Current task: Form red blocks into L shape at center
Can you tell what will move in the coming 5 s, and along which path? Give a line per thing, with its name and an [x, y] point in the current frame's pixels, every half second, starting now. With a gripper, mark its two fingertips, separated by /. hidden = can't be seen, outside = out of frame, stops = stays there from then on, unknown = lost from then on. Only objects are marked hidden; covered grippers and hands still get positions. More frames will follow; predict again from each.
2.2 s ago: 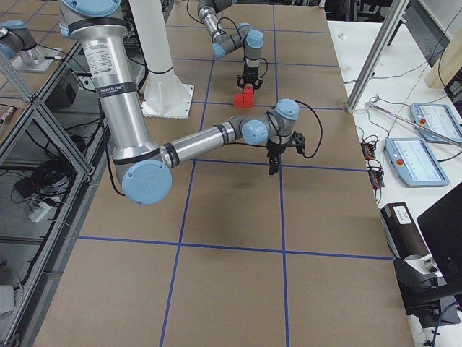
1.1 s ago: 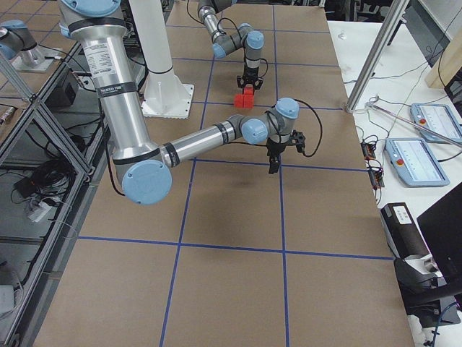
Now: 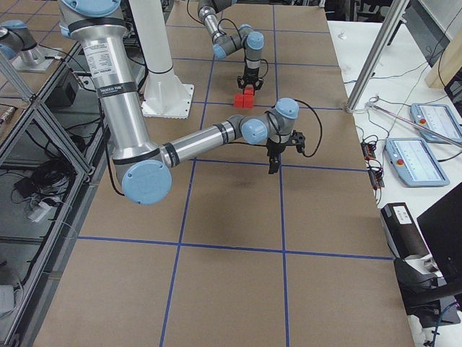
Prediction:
robot's left gripper: [245, 94]/[253, 95] [245, 94]/[253, 95] [245, 94]/[253, 95] [245, 95]/[254, 96] [242, 94]/[257, 95] [242, 91]/[257, 93] [235, 73]/[249, 77] [238, 44]/[248, 50] [258, 20]/[261, 28] [273, 7]/[273, 14] outside/[277, 3]
robot's right gripper: [269, 156]/[271, 173] [269, 156]/[271, 173] [269, 157]/[271, 173] [269, 156]/[271, 173] [269, 156]/[271, 173] [269, 157]/[271, 173] [269, 157]/[271, 173] [272, 158]/[273, 175] [283, 163]/[284, 181] [283, 175]/[285, 196] [279, 189]/[281, 211]

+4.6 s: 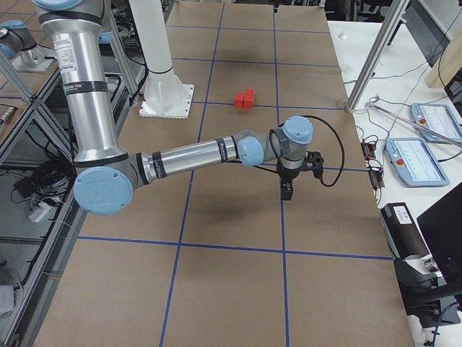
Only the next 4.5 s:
robot's left gripper: [274, 6]/[275, 12] outside/[276, 2] outside/[270, 1] outside/[269, 1] stops
robot's right gripper: [282, 177]/[284, 198] [280, 192]/[281, 214] [278, 200]/[279, 222] [282, 198]/[282, 220] [286, 195]/[285, 217] stops

